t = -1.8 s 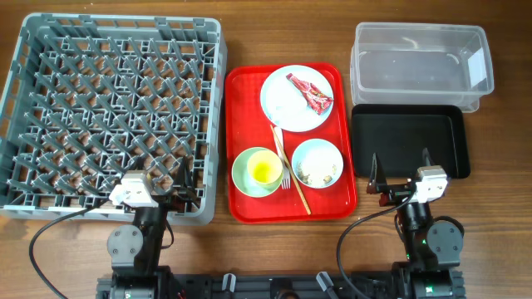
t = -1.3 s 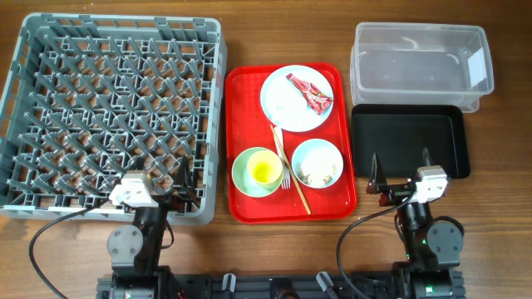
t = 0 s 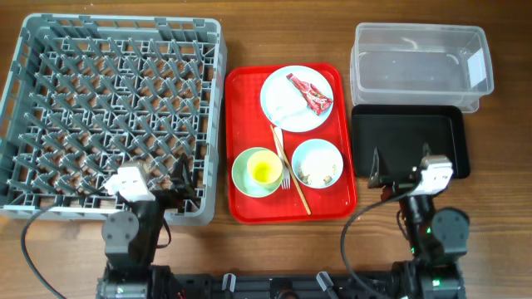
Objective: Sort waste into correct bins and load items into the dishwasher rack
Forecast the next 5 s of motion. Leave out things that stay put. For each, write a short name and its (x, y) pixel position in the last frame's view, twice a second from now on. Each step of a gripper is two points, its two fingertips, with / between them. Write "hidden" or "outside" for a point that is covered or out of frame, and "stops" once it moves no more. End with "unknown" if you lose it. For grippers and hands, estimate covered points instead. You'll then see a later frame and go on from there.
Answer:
crumpled white napkin: (288, 106) (288, 106) (288, 106) (288, 106) (304, 89) (390, 60) (402, 81) (402, 81) (402, 81) hidden (402, 81)
red wrapper: (311, 94) (311, 94) (311, 94) hidden (311, 94) (311, 94) (311, 94) (313, 99) (375, 70) hidden (372, 75)
robot's left gripper: (142, 159)/(183, 155) (140, 151)/(182, 141) stops
robot's right gripper: (377, 148)/(423, 145) (360, 106)/(401, 103) (294, 51)/(337, 49) (276, 107)/(307, 118) (291, 110)/(292, 110) (391, 22)/(428, 43) (288, 86)/(322, 76) (309, 101)/(310, 101) (370, 38)/(404, 57) (350, 92)/(385, 100) (287, 151)/(317, 158)

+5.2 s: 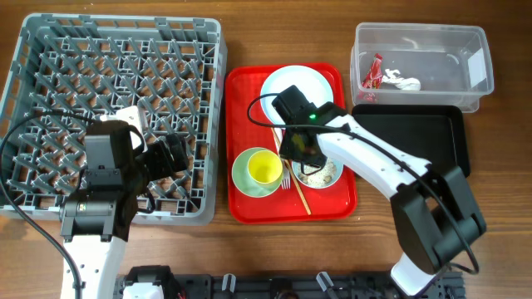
light blue bowl: (317, 164) (331, 153) (360, 123) (372, 125) (394, 105) (390, 111) (381, 120) (288, 94) (293, 97) stops
rice and food scraps: (317, 169) (332, 159) (364, 129) (382, 137) (396, 144) stops
yellow cup: (264, 168) (264, 168) (264, 168) (264, 168) (264, 168) (264, 168) (264, 168) (264, 168) (264, 168) (266, 168) (268, 149)
robot's right gripper: (291, 152)/(308, 157) (297, 158)/(297, 158) (341, 114)/(341, 114) (372, 108)/(372, 109) (406, 86)/(406, 86) (408, 82)/(408, 82) (383, 102)/(383, 102) (279, 89)/(280, 89) (264, 116)/(283, 111) (279, 167)/(295, 162) (285, 167)/(286, 167)

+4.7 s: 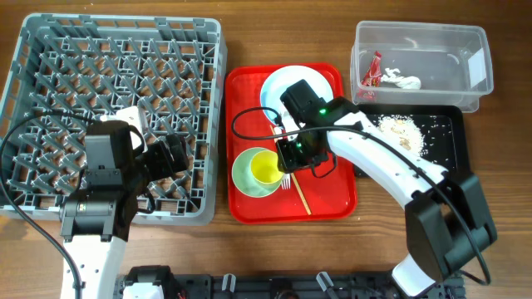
yellow cup: (267, 168) (270, 132) (270, 120) (270, 112) (270, 104) (272, 105) (273, 106) (232, 122) (162, 148) (131, 158) (143, 148)
grey dishwasher rack: (114, 118) (114, 118) (114, 118) (114, 118) (114, 118) (114, 118) (114, 118) (114, 118) (114, 118) (113, 114) (110, 106)
robot's left gripper: (141, 152)/(183, 141) (143, 151)/(185, 141) (225, 94)/(241, 109) (260, 94)/(265, 128) (256, 94)/(261, 123) (258, 97)/(262, 122) (259, 100)/(261, 119) (206, 102)/(220, 102) (113, 165)/(131, 150) (115, 171)/(132, 157) (129, 163)/(156, 137)
robot's right gripper: (280, 168)/(292, 165) (283, 137)/(284, 137) (294, 100)/(294, 100) (285, 107)/(285, 107) (285, 107)/(285, 107) (285, 108)/(285, 108) (285, 107)/(285, 108) (315, 97)/(322, 101) (335, 109)/(346, 113) (336, 111)/(347, 115) (336, 113)/(348, 117)

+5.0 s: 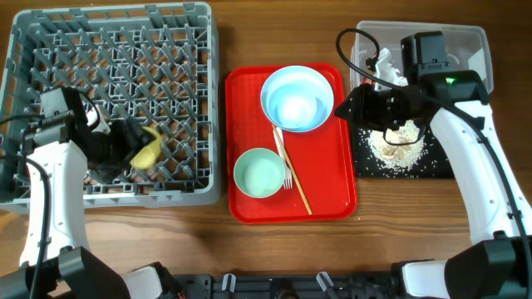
light blue bowl: (293, 97) (293, 97) (293, 97) (293, 97) (293, 97) (293, 97) (293, 97) (293, 97) (293, 97) (293, 97) (276, 83)
green bowl: (258, 173) (258, 173) (258, 173) (258, 172) (247, 157) (198, 97) (152, 62) (145, 74) (137, 85) (133, 92) (133, 92)
robot's left gripper: (132, 163)/(153, 142) (140, 151)/(175, 127) (221, 136)/(246, 137) (281, 184)/(293, 190) (280, 178)/(280, 178) (219, 91)/(219, 91) (147, 59)/(147, 59) (108, 98)/(105, 77) (177, 65)/(208, 60) (292, 74)/(329, 88) (311, 116)/(311, 116)
robot's right gripper: (336, 113)/(348, 116) (338, 115)/(349, 119) (352, 128)/(384, 138) (360, 128)/(401, 143) (361, 128)/(401, 143) (361, 129)/(401, 143) (361, 129)/(401, 144) (361, 129)/(401, 144) (378, 126)/(418, 146) (408, 127)/(445, 152) (407, 128)/(445, 153)

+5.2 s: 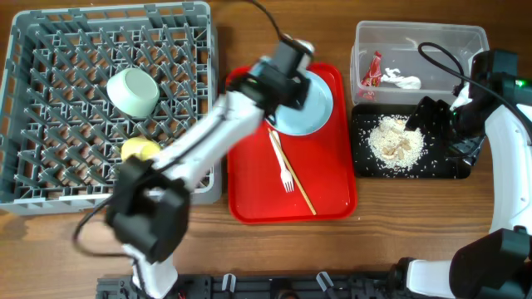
light blue bowl: (268, 76) (180, 31) (170, 44) (158, 67) stops
wooden chopstick: (292, 171) (292, 171) (292, 171) (292, 171) (291, 172) (290, 172) (288, 173) (280, 174) (245, 146) (206, 108) hidden
light blue plate: (296, 102) (296, 102) (296, 102) (296, 102) (296, 102) (296, 102) (297, 101) (303, 97) stops
robot's left gripper: (298, 88)/(298, 88) (188, 29)/(188, 29) (170, 42)/(171, 41) (110, 50)/(108, 35) (212, 103)/(251, 93) (273, 158)/(301, 156) (279, 164)/(285, 164) (279, 164)/(279, 164) (258, 143)/(259, 143) (203, 84)/(203, 84) (178, 85)/(212, 81)

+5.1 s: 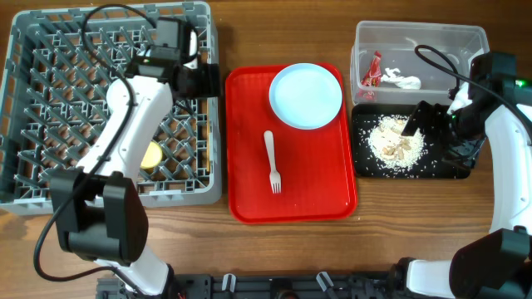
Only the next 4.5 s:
white plastic fork: (273, 162) (273, 162) (273, 162) hidden hidden hidden (206, 95) stops
light blue plate: (305, 96) (305, 96) (305, 96) (305, 96) (305, 96) (305, 96) (305, 96) (305, 96) (305, 96) (300, 105)
robot's left gripper: (184, 87)/(218, 84) (258, 176)/(288, 171) (264, 182)/(283, 180) (272, 181)/(275, 181) (263, 157)/(264, 157) (197, 108)/(198, 108) (191, 119)/(205, 118) (188, 113)/(212, 112) (293, 92)/(323, 104) (294, 134)/(307, 144)

